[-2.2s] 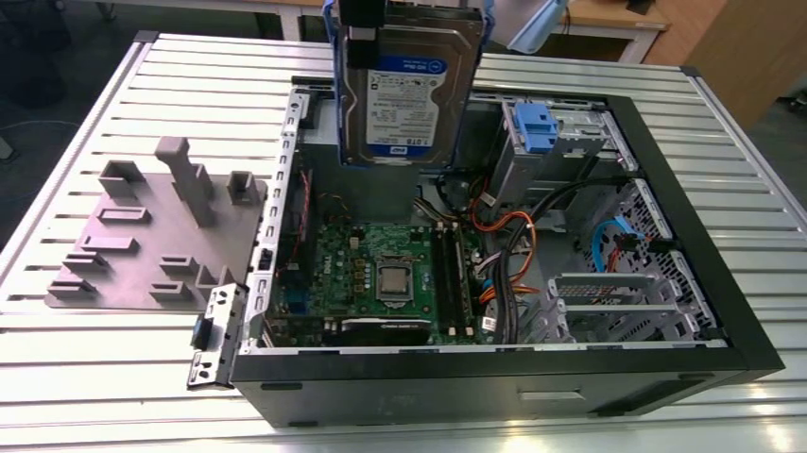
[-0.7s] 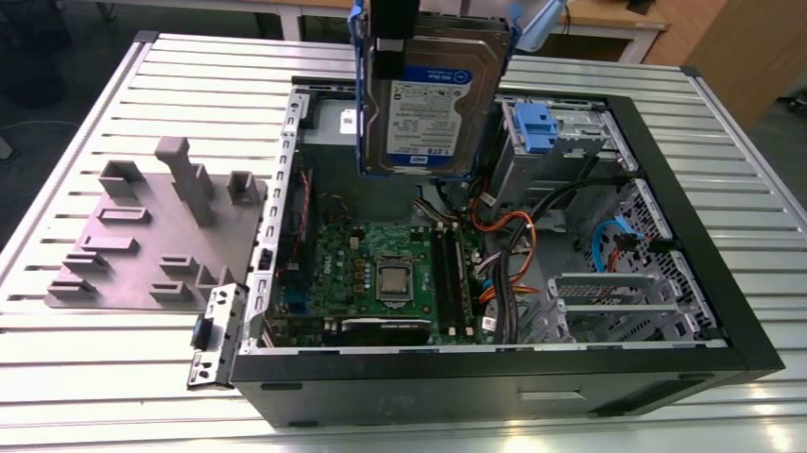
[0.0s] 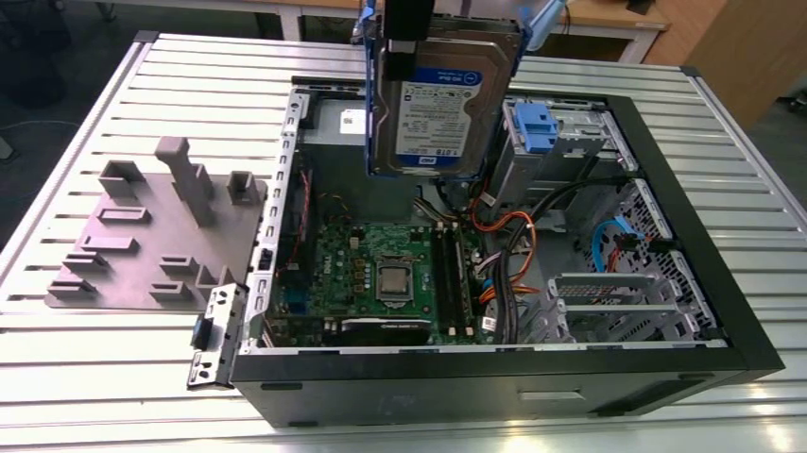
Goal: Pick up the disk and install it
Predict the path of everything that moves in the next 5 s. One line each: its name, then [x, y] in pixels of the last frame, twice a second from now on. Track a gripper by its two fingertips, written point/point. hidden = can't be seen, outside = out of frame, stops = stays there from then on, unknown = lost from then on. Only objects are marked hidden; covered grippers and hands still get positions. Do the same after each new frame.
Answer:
hard disk in blue caddy: [439, 98] [441, 99] [443, 99] [443, 99] [444, 103] [446, 110] [448, 117] [460, 123] [483, 128] [507, 132] [511, 133]
gripper: [399, 55]/[400, 75] [403, 56]/[403, 76] [403, 56]/[404, 76] [403, 56]/[404, 76] [404, 58]/[404, 79] [404, 64]/[405, 85] [405, 71]/[406, 93] [417, 79]/[419, 101] [440, 84]/[443, 106] [465, 88]/[469, 111] [472, 90]/[476, 113]

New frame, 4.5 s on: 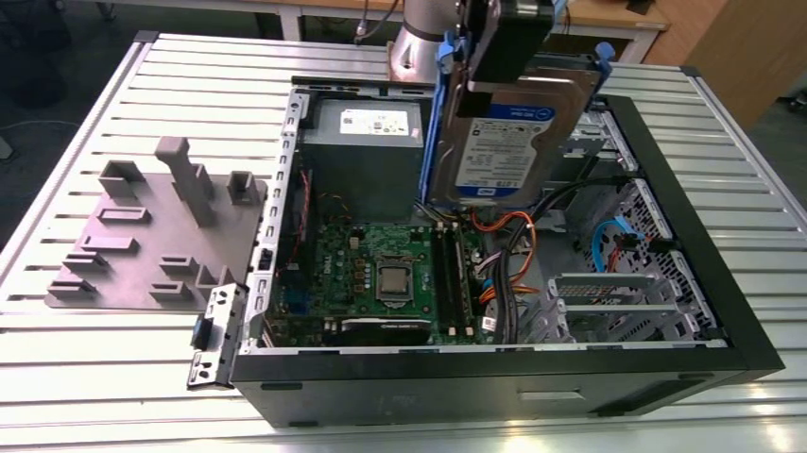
hard disk in blue caddy: [507, 132] [511, 133] [512, 134] [513, 136] [517, 143] [520, 150] [522, 158] [528, 164] [535, 168] [543, 177] [551, 190]
gripper: [465, 88]/[469, 111] [472, 90]/[476, 113] [472, 90]/[476, 113] [472, 92]/[477, 114] [473, 97]/[478, 120] [475, 103]/[480, 127] [477, 111]/[482, 136] [479, 118]/[484, 144] [489, 122]/[495, 148] [497, 128]/[503, 155] [503, 143]/[510, 171]

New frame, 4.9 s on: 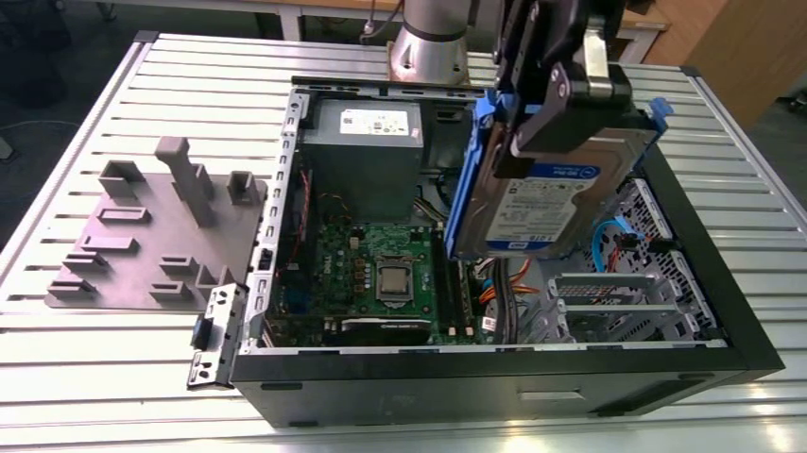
hard disk in blue caddy: [549, 187] [562, 200] [578, 209] [596, 214] [615, 218] [633, 221] [650, 223] [663, 225] [673, 227] [675, 231] [675, 235]
gripper: [502, 140]/[509, 168] [511, 153]/[519, 183] [530, 163]/[538, 193] [547, 169]/[557, 199] [569, 173]/[580, 203] [593, 176]/[605, 206] [609, 179]/[622, 209] [621, 181]/[635, 211] [635, 185]/[649, 214] [641, 189]/[655, 218] [639, 193]/[654, 223]

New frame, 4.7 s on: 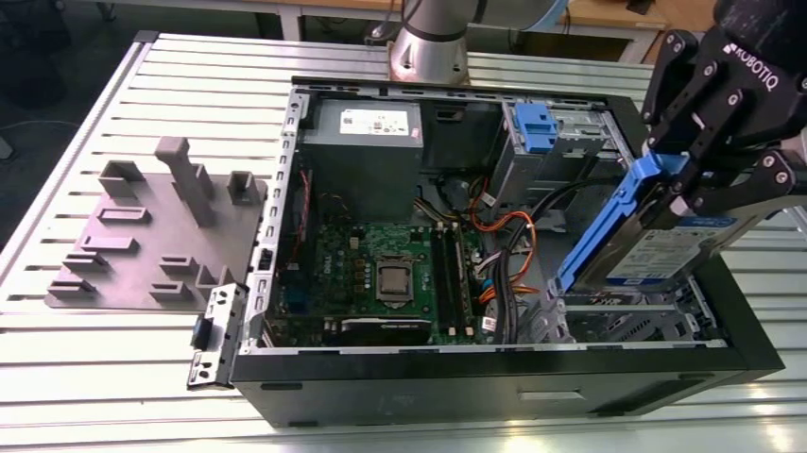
hard disk in blue caddy: [676, 233] [674, 237] [672, 240] [670, 244] [668, 247] [666, 249] [664, 252] [662, 254] [659, 256] [656, 258] [653, 261]
gripper: [641, 191]/[655, 220] [639, 195]/[653, 224] [638, 198]/[652, 228] [637, 202]/[651, 231] [634, 206]/[648, 235] [631, 211]/[644, 240] [629, 213]/[642, 242] [629, 213]/[642, 242] [629, 213]/[642, 243] [627, 215]/[640, 244] [622, 222]/[634, 251]

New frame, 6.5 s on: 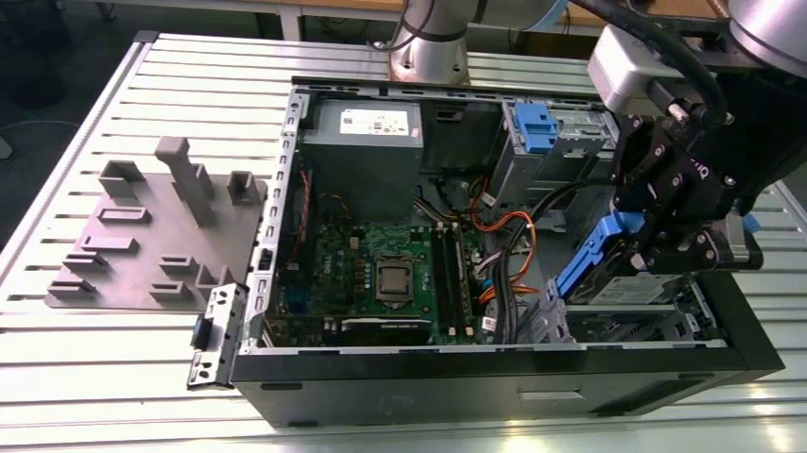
hard disk in blue caddy: [641, 272] [598, 300] [590, 306] stops
gripper: [610, 241]/[622, 269] [609, 237]/[623, 273] [604, 243]/[617, 279] [600, 253]/[610, 281] [599, 271]/[600, 274] [597, 275]/[598, 275] [597, 275]/[597, 276] stops

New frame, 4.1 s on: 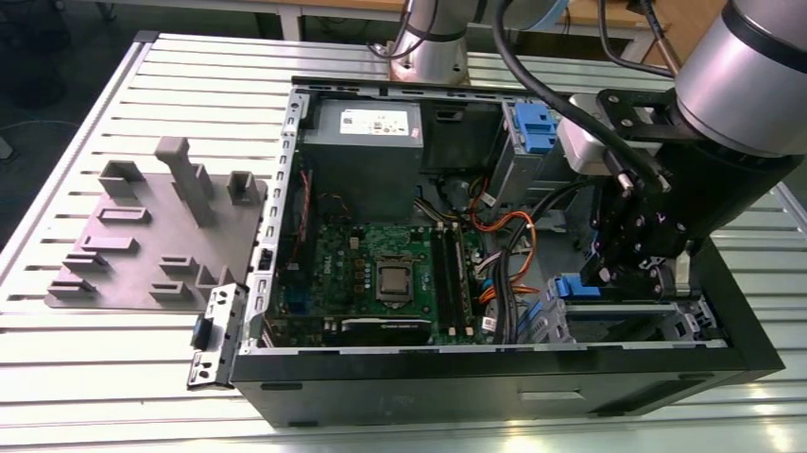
gripper: [593, 280]/[593, 280] [593, 280]/[593, 280] [593, 280]/[593, 280] [595, 280]/[595, 280] [605, 280]/[606, 280] [609, 280]/[610, 280] [612, 278]/[612, 278] [617, 272]/[617, 273] [621, 272]/[622, 272] [633, 271]/[633, 271] [642, 270]/[642, 271]

